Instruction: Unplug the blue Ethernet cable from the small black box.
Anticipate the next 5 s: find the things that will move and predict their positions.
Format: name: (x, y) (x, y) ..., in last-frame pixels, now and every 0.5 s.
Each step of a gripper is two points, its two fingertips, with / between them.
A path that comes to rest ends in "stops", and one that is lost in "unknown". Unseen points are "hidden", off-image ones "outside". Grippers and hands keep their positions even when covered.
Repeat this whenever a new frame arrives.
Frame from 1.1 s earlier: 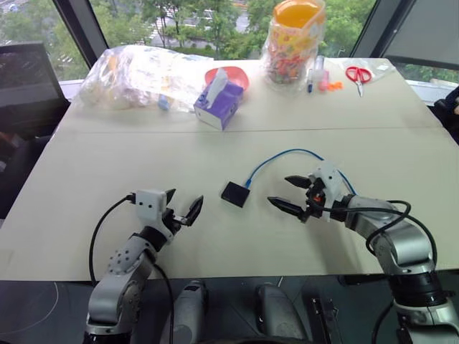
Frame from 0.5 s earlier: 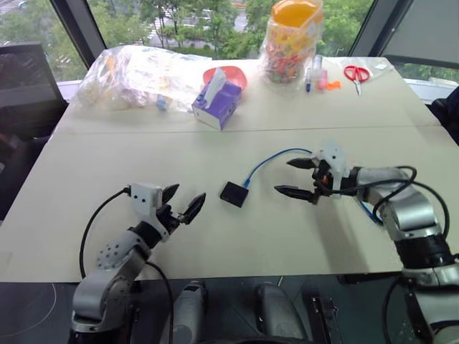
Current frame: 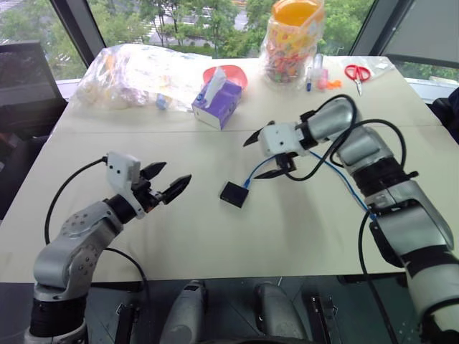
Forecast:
small black box: (235, 194) (229, 173) (221, 147) (214, 130) (207, 145) (202, 150) (197, 155) (197, 158) (200, 159) (199, 162) (198, 164)
blue Ethernet cable: (318, 158) (310, 155) (301, 151) (293, 149) (290, 155) (287, 156) (286, 159) (287, 164) (288, 166) (287, 168) (286, 170)
left gripper: (166, 163)/(191, 175) (167, 156)/(192, 168) (170, 151)/(195, 162) (177, 146)/(200, 158) (193, 147)/(207, 157) (199, 147)/(203, 152) (195, 151)/(198, 157) (195, 152)/(198, 161) (196, 153)/(200, 162) (196, 156)/(199, 165) (194, 159)/(198, 167)
right gripper: (243, 146)/(253, 178) (237, 145)/(246, 168) (232, 135)/(236, 148) (228, 130)/(228, 135) (222, 142)/(222, 148) (220, 144)/(219, 158) (223, 144)/(222, 174) (218, 152)/(219, 181) (214, 158)/(214, 177) (215, 162)/(215, 175) (216, 166)/(216, 174)

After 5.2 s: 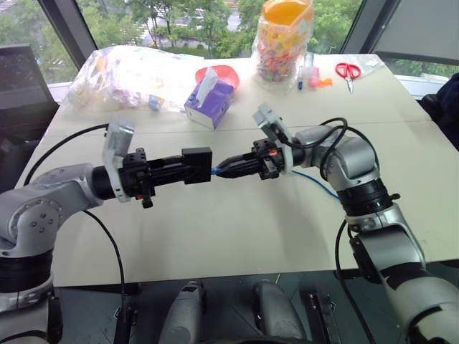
blue Ethernet cable: (285, 171) (284, 171) (284, 171) (286, 171) (286, 171) (294, 170) (307, 161) (314, 156) stops
left gripper: (194, 160)/(197, 168) (190, 158)/(194, 167) (191, 159)/(194, 168) (194, 162)/(198, 171) (195, 163)/(199, 171) (190, 161)/(194, 169) (189, 161)/(193, 170) (197, 158)/(202, 165) (198, 157)/(205, 162) (193, 158)/(210, 168) (189, 159)/(211, 173)
right gripper: (216, 168)/(216, 174) (214, 161)/(218, 183) (212, 162)/(215, 182) (212, 166)/(212, 178) (213, 169)/(213, 176) (223, 172)/(223, 177) (236, 162)/(236, 166) (254, 140)/(246, 153) (265, 130)/(250, 148) (270, 133)/(254, 152) (275, 140)/(260, 158)

